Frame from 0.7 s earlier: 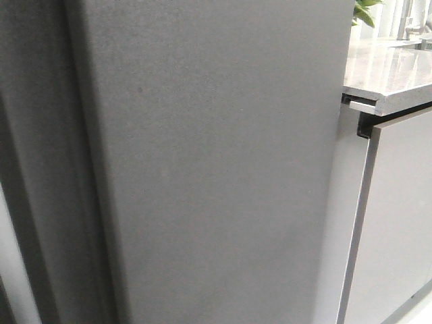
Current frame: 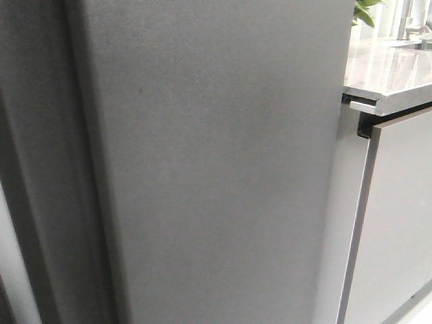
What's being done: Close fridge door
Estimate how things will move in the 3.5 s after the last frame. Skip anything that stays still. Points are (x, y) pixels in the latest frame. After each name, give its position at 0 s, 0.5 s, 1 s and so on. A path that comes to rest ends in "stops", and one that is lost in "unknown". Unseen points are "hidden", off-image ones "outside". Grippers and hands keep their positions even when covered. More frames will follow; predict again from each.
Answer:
gray fridge door: (213, 157) (213, 157) (211, 157) (206, 157) (201, 157) (181, 158) (161, 158) (161, 158)

